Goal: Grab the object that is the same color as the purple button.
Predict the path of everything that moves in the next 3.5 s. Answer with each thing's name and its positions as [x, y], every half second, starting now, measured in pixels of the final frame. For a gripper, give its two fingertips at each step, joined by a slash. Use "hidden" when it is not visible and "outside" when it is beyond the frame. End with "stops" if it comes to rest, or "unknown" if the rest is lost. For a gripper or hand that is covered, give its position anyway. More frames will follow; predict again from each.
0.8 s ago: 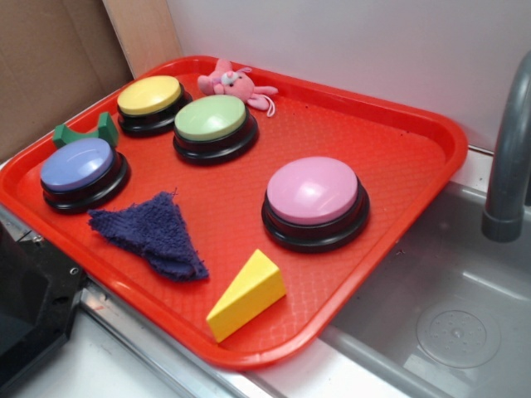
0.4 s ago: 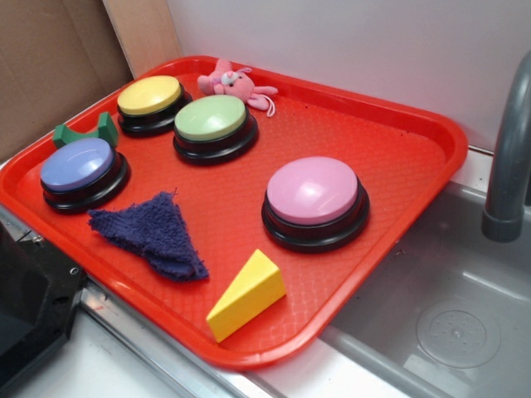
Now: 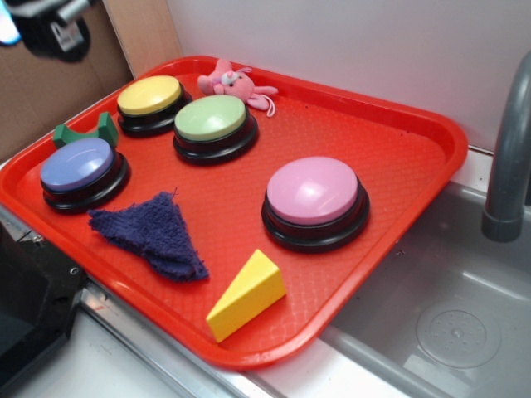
dark purple cloth: [151, 235] [152, 237] [154, 239] [155, 240] [156, 242] [158, 241] [153, 217] [138, 123]
robot's right gripper: [21, 42]/[71, 51] [100, 168]/[152, 180] [129, 216]/[183, 224] [138, 223]/[191, 226] [148, 223]/[187, 223] [154, 222]/[186, 222] [151, 208]/[181, 206] [139, 104]/[171, 99]

